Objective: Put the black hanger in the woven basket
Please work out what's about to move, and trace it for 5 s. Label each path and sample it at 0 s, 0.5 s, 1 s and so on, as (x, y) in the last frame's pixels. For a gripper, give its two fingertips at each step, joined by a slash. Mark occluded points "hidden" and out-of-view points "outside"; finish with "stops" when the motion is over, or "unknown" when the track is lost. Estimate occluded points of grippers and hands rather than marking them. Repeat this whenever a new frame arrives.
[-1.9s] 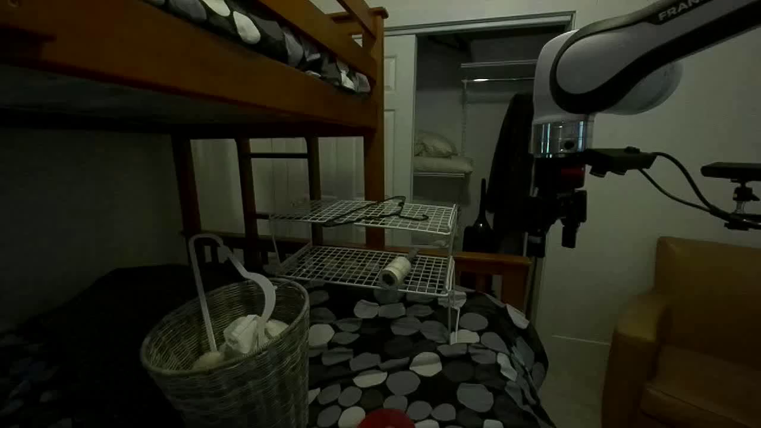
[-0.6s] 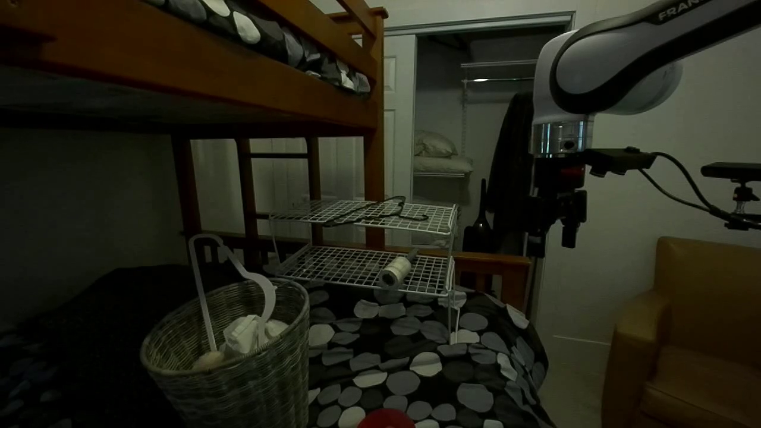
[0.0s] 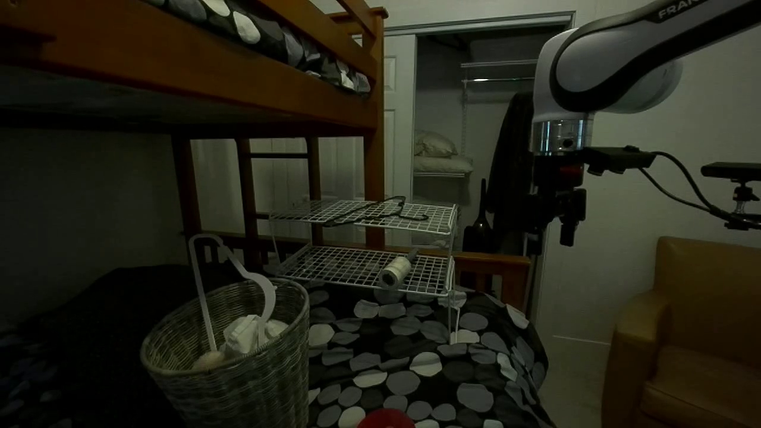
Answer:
gripper: (565, 245)/(536, 254) (516, 182)/(482, 180) (526, 133)/(499, 138) (520, 134)/(496, 137) (503, 143)/(481, 145) (458, 190)/(441, 196) (436, 194)/(419, 202) (419, 215)/(400, 222) (414, 209)/(399, 216) (411, 216)/(401, 220) (403, 219)/(402, 220)

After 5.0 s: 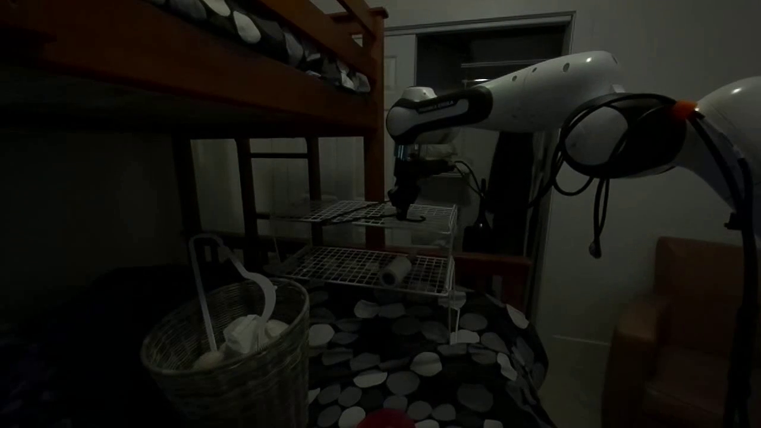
black hanger: (370, 213) (368, 194) (363, 191) (356, 192) (349, 188) (343, 191) (335, 196) (318, 218) (298, 241) (263, 275) (241, 297)
gripper: (403, 219)/(402, 220) (401, 205)/(399, 206) (400, 197)/(399, 198) (388, 188)/(388, 190) (385, 184)/(384, 186) (381, 189)/(380, 192) (377, 190)/(376, 192) (364, 192)/(363, 194) (350, 227)/(349, 229) (315, 251)/(314, 254) (294, 272)/(293, 276)

